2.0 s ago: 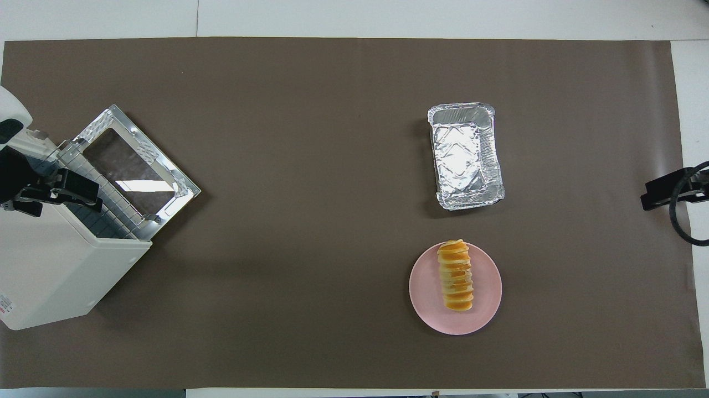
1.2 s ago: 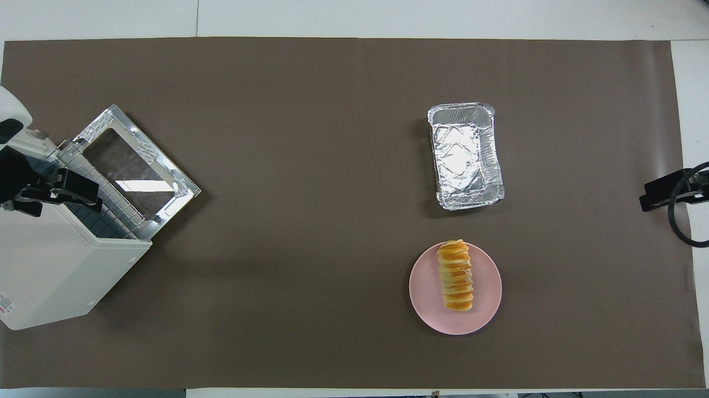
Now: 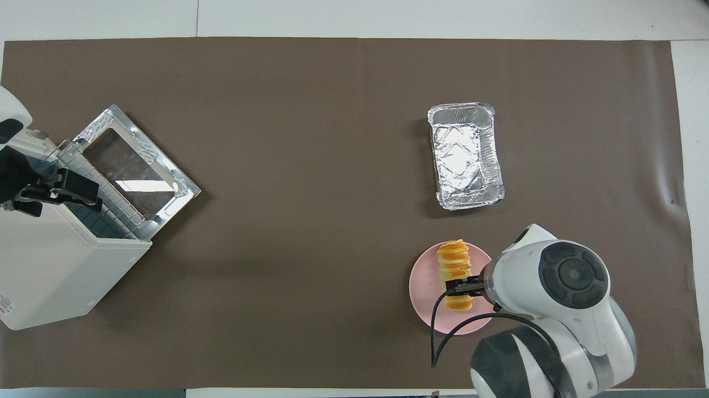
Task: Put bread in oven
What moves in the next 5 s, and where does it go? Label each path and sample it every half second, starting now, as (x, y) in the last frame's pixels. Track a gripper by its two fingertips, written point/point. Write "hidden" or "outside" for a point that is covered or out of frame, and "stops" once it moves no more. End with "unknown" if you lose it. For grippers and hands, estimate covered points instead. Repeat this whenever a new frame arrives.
ridged golden bread: (455, 275) (455, 275) (455, 275) (453, 271) (478, 239) (503, 193) (498, 170) (485, 155) (470, 151) (460, 155) (458, 154)
robot's right gripper: (501, 282)/(457, 286) (476, 270)/(436, 274) (467, 265)/(436, 268) (453, 262)/(446, 263) (470, 230)/(464, 230) (510, 181)/(504, 182) (495, 149)/(489, 150) (479, 143)/(474, 144) (465, 144)/(460, 145) (467, 147)/(448, 149) (480, 144)/(441, 147)

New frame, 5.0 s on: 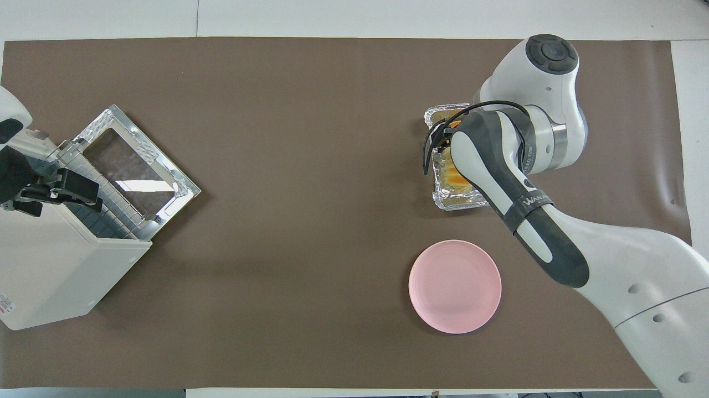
ridged golden bread: (458, 154) (460, 155) (460, 155) (460, 155) (462, 156) (465, 143) (412, 142) (356, 154) (305, 171) (293, 187) (289, 194)
aluminium foil tray: (462, 157) (464, 157) (464, 157) (464, 157) (465, 157) (464, 144) (408, 144) (351, 156) (299, 173) (288, 190) (286, 197)
robot's right gripper: (479, 144)/(441, 147) (512, 139)/(471, 142) (517, 151)/(479, 155) (498, 155)/(487, 156) (489, 154)/(489, 155) (497, 139)/(496, 139) (457, 135)/(456, 135) (354, 164)/(353, 164) (324, 175)/(324, 175) (316, 198)/(315, 198) (321, 198)/(313, 197)

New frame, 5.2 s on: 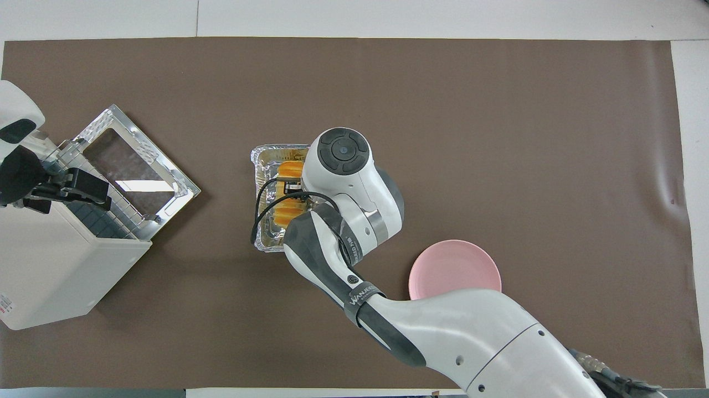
ridged golden bread: (289, 195) (290, 195) (290, 195) (290, 195) (290, 195) (281, 194) (263, 194) (222, 174) (149, 159) (93, 169) (83, 193)
aluminium foil tray: (287, 198) (287, 198) (287, 198) (287, 198) (287, 198) (277, 198) (259, 199) (216, 180) (141, 164) (84, 171) (76, 190)
robot's left gripper: (104, 203)/(47, 206) (131, 175)/(76, 183) (247, 135)/(199, 148) (316, 162)/(273, 173) (332, 191)/(294, 199) (324, 195)/(304, 199) (303, 202)/(303, 202) (255, 164)/(254, 165) (153, 135)/(152, 136) (107, 154)/(107, 154) (107, 176)/(106, 177)
robot's right gripper: (325, 199)/(306, 197) (355, 170)/(311, 162) (501, 104)/(453, 97) (601, 122)/(548, 126) (691, 156)/(630, 164) (693, 190)/(631, 198) (704, 176)/(641, 184) stops

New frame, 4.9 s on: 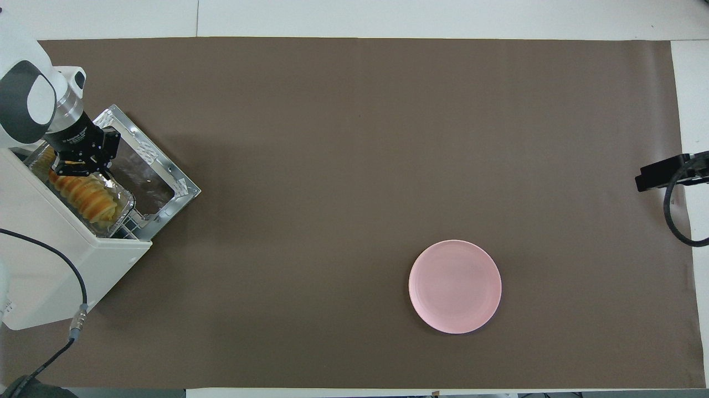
robot's left gripper: (107, 174)/(107, 174) (108, 184)/(107, 184) (114, 180)/(95, 190) (125, 152)/(81, 172) (98, 139)/(44, 154) (73, 160)/(13, 169) (73, 189)/(12, 194) (85, 190)/(25, 193) (88, 201)/(30, 204) (81, 204)/(22, 206) (78, 205)/(18, 205)

